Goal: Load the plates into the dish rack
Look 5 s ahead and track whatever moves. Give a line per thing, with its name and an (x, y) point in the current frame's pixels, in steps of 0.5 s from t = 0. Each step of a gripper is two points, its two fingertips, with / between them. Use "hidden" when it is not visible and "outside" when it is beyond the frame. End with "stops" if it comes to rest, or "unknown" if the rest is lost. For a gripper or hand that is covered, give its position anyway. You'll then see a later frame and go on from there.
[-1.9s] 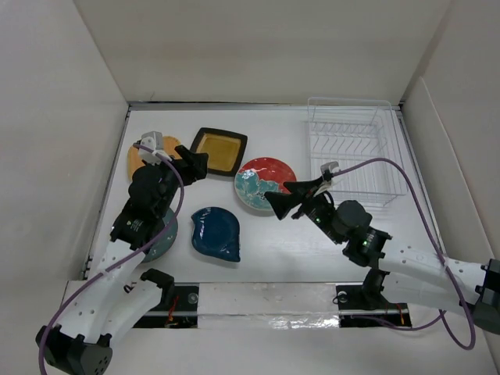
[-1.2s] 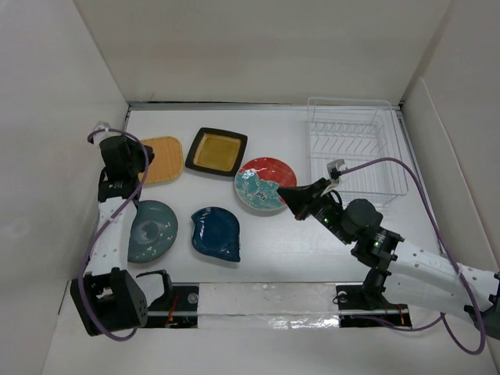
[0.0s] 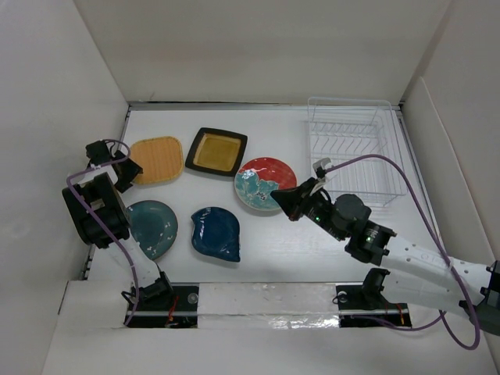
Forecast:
woven bamboo plate: (155, 160) (157, 158) (159, 155) (153, 154) (150, 155) (150, 151) (154, 135) (171, 134) (186, 150) (192, 154) (262, 118)
robot's left gripper: (131, 183)/(141, 172) (137, 178)/(143, 168) (138, 175)/(140, 171) (132, 170)/(133, 167) (125, 161)/(126, 158) (123, 154)/(125, 151) (120, 138)/(122, 135) (137, 131)/(138, 129) (150, 139)/(151, 137) (153, 145)/(155, 142) (171, 146)/(178, 142)
robot's right gripper: (270, 191)/(270, 191) (270, 191)/(270, 191) (270, 191)/(270, 191) (269, 191)/(269, 191) (266, 188)/(267, 188) (247, 197)/(261, 189) (229, 178)/(247, 171) (214, 155)/(225, 156) (205, 155)/(212, 160) (207, 154)/(208, 154) (265, 122)/(267, 123)

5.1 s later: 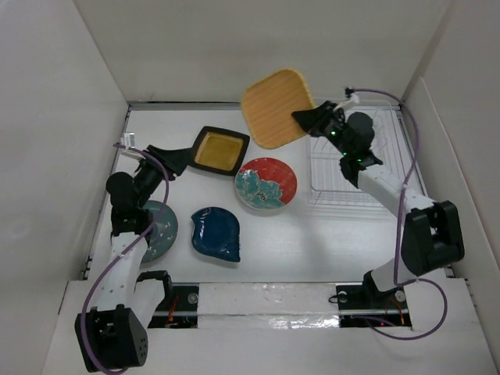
woven bamboo plate: (278, 109) (369, 102) (402, 106) (395, 108) (387, 119) (385, 124) stops
robot's left gripper: (187, 150)/(193, 148) (238, 191)/(239, 192) (219, 196)/(223, 201) (215, 194)/(221, 198) (215, 192)/(220, 196) (211, 189)/(217, 192) (208, 184)/(215, 186) (185, 174)/(198, 168) (199, 171)/(210, 158) (202, 173)/(212, 158) (208, 166)/(213, 158)
robot's right gripper: (293, 112)/(295, 113) (389, 106)/(392, 108) (413, 108)/(417, 108) (406, 108)/(410, 108) (399, 116)/(403, 116) (390, 121)/(406, 121) (396, 103)/(407, 110) (314, 150)/(315, 151) (315, 162)/(319, 161) (307, 166)/(311, 166) (307, 168)/(311, 167)

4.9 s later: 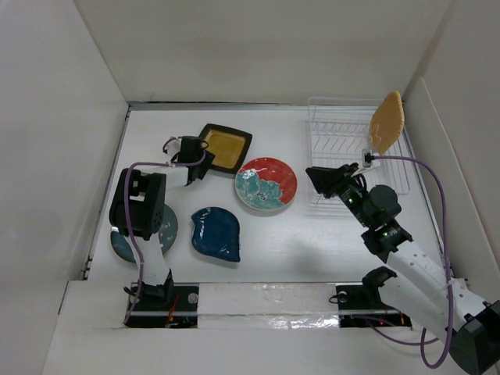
black and yellow square plate: (221, 148) (225, 148) (206, 146) (201, 132) (204, 128) (213, 130) (223, 138) (235, 144) (282, 118) (361, 111) (376, 115)
robot's left gripper: (207, 167)/(213, 157) (206, 160)/(208, 157) (183, 149)/(185, 147) (177, 126)/(179, 125) (177, 123)/(179, 121) (187, 119)/(189, 118) (196, 122)/(197, 121) (197, 137)/(201, 135) (175, 141)/(197, 138) (197, 159)/(221, 166) (202, 163)/(227, 172)
robot's right gripper: (306, 168)/(310, 167) (309, 167)/(313, 166) (284, 178)/(295, 174) (269, 171)/(283, 167) (246, 135)/(256, 135) (236, 135)/(244, 133) (233, 141)/(237, 137) (239, 147)/(239, 147) (288, 116)/(289, 116) (376, 107)/(380, 108) (389, 114)/(392, 115)

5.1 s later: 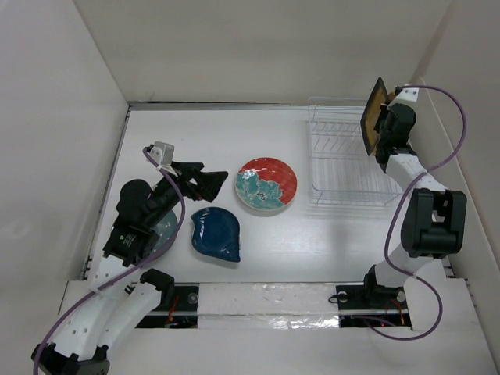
dark blue leaf-shaped plate: (216, 234) (216, 234) (216, 234) (216, 234) (216, 234) (216, 234) (216, 234) (216, 234) (215, 235) (242, 169) (337, 103)
robot's left gripper: (203, 163)/(227, 172) (204, 164)/(229, 171) (204, 164)/(229, 171) (206, 165)/(231, 171) (202, 164)/(227, 169) (196, 157)/(200, 158) (208, 162)/(211, 162) (196, 160)/(210, 162) (195, 161)/(210, 163) (191, 161)/(206, 164) (193, 166)/(209, 174)
robot's right gripper: (387, 113)/(390, 114) (384, 110)/(387, 111) (377, 121)/(380, 122) (374, 119)/(388, 124) (380, 101)/(391, 107) (278, 132)/(278, 132) (234, 197)/(243, 193) (233, 226)/(243, 222) (229, 221)/(229, 221) (249, 173)/(249, 173) (366, 85)/(366, 85)

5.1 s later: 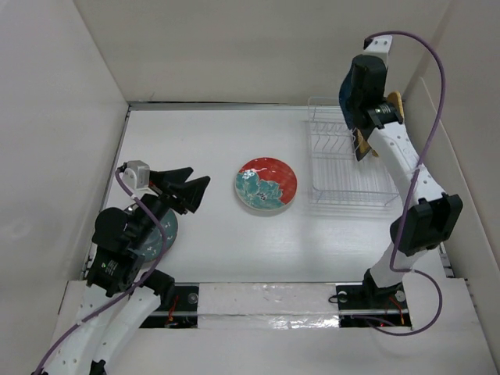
dark blue leaf-shaped plate: (352, 95) (355, 95) (353, 105) (353, 112) (351, 119) (354, 119) (354, 120) (352, 127) stops
robot's left gripper: (193, 167)/(209, 175) (198, 172)/(213, 180) (199, 172)/(215, 180) (201, 172)/(217, 180) (202, 172)/(217, 180) (203, 172)/(219, 179) (204, 171)/(220, 179) (205, 171)/(221, 179) (210, 172)/(225, 178) (228, 176)/(230, 176) (230, 187)/(246, 183)
robot's right gripper: (374, 81)/(374, 81) (375, 88)/(375, 88) (371, 92)/(371, 92) (371, 99)/(371, 99) (366, 106)/(366, 106) (366, 108)/(366, 108) (370, 106)/(370, 106) (358, 119)/(359, 119) (346, 122)/(363, 120) (349, 105)/(349, 105) (332, 113)/(334, 113)

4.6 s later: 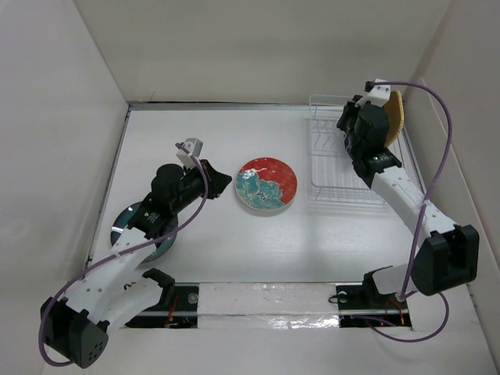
red and teal floral plate: (266, 184) (266, 184) (267, 183) (265, 185) (251, 190) (242, 198) (243, 201) (242, 203) (241, 200) (238, 173) (272, 124)
robot's left gripper: (229, 176)/(231, 176) (229, 190)/(245, 186) (235, 190)/(247, 187) (247, 180)/(249, 179) (224, 182)/(226, 181) (216, 189)/(219, 188) (218, 190)/(221, 190) (216, 189)/(220, 189) (210, 178)/(220, 178) (177, 150)/(196, 149) (178, 154)/(193, 154)
robot's right gripper: (347, 105)/(347, 105) (332, 113)/(334, 113) (331, 111)/(333, 111) (331, 111)/(333, 111) (297, 116)/(313, 114) (257, 163)/(262, 147) (245, 189)/(245, 173) (244, 194)/(244, 194) (248, 188)/(246, 187) (243, 169)/(243, 167) (280, 112)/(282, 111)

